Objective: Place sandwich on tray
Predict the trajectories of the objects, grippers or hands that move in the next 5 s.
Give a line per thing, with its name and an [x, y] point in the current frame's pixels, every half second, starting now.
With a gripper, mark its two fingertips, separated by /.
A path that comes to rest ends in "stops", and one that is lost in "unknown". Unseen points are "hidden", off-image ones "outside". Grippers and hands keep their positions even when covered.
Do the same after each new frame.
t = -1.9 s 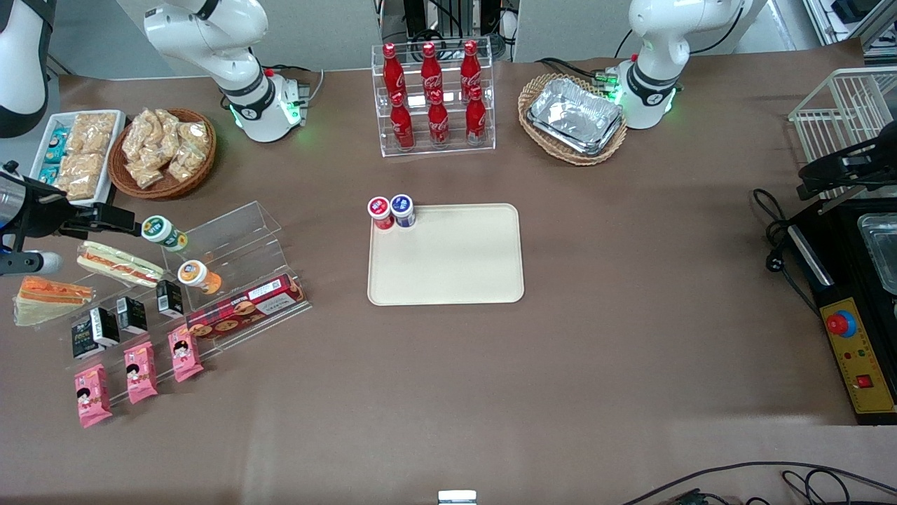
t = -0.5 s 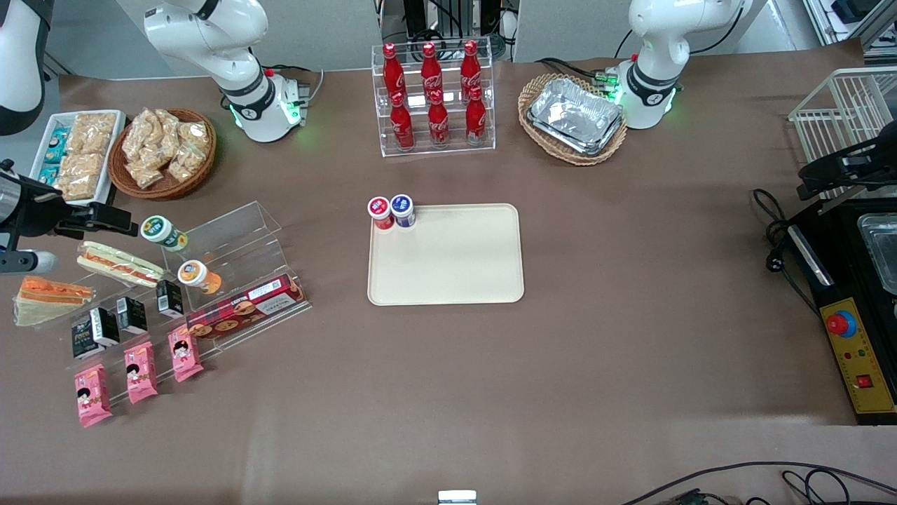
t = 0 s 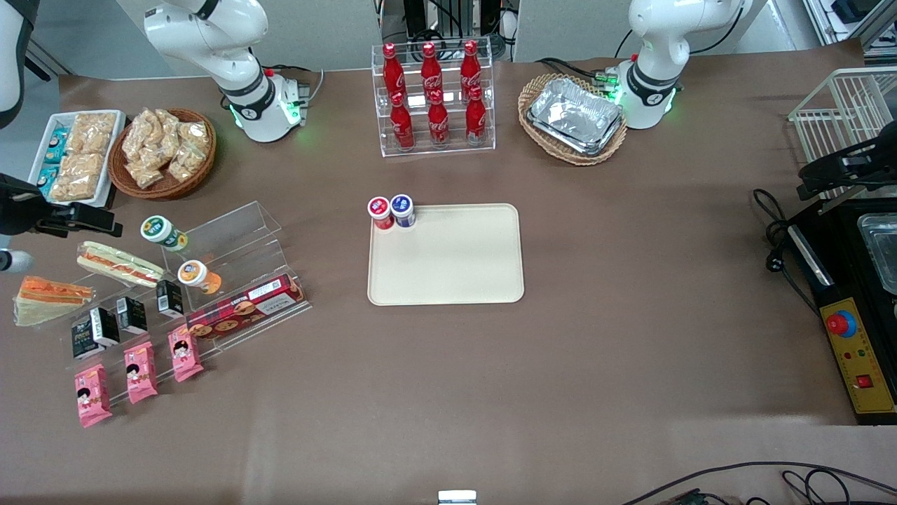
gripper: [72, 232]/[120, 232] [64, 230]/[113, 230] [23, 212]/[66, 227] [25, 203]/[49, 236] [28, 205]/[36, 247] outside/[2, 266] outside/[2, 286] [6, 268]/[17, 306] [19, 273]/[30, 311] [30, 271]/[41, 307] [34, 275]/[45, 310]

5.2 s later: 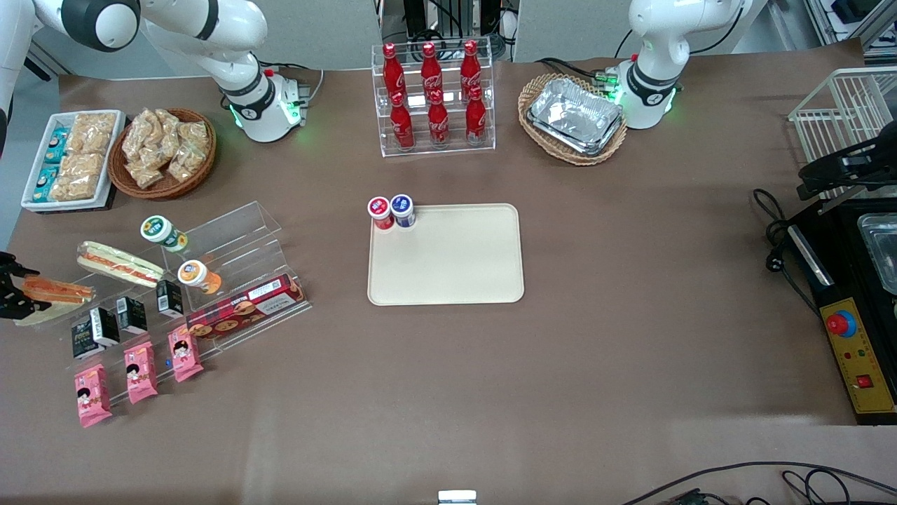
wrapped sandwich with orange filling: [49, 299] [37, 299] [24, 300] [30, 297] [97, 285] [196, 276] [293, 273] [345, 274] [384, 275] [423, 277] [440, 275]
gripper: [36, 277]/[46, 308] [38, 285]/[46, 300] [18, 288]/[27, 300] [15, 283]/[29, 292] [76, 273]/[96, 273] [173, 265]/[195, 254] [260, 259]/[278, 241] [334, 278]/[346, 258] [397, 291]/[401, 272] [419, 285]/[420, 267] [432, 280]/[430, 262]

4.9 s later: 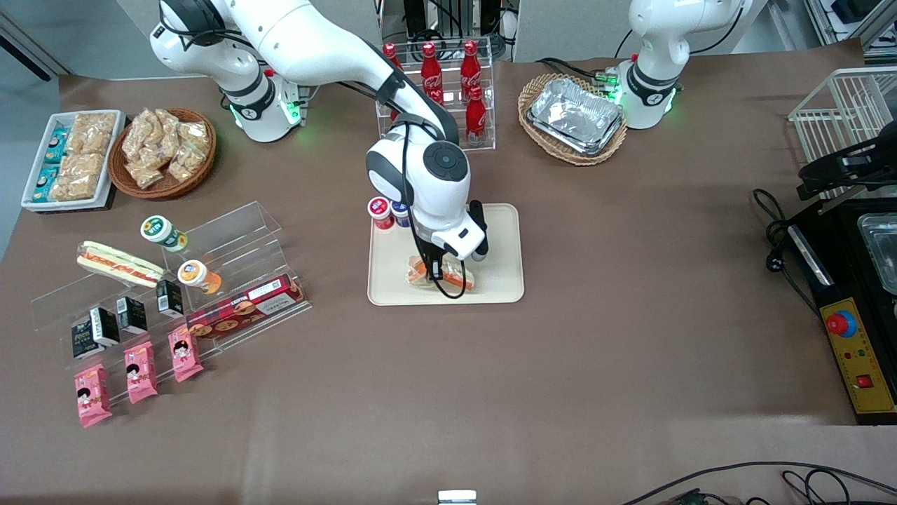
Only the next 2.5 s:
gripper: [431, 280]/[430, 262] [435, 280]/[433, 263] [433, 286]/[429, 261] [408, 301]/[408, 265] [313, 314]/[335, 273] [162, 300]/[207, 265]

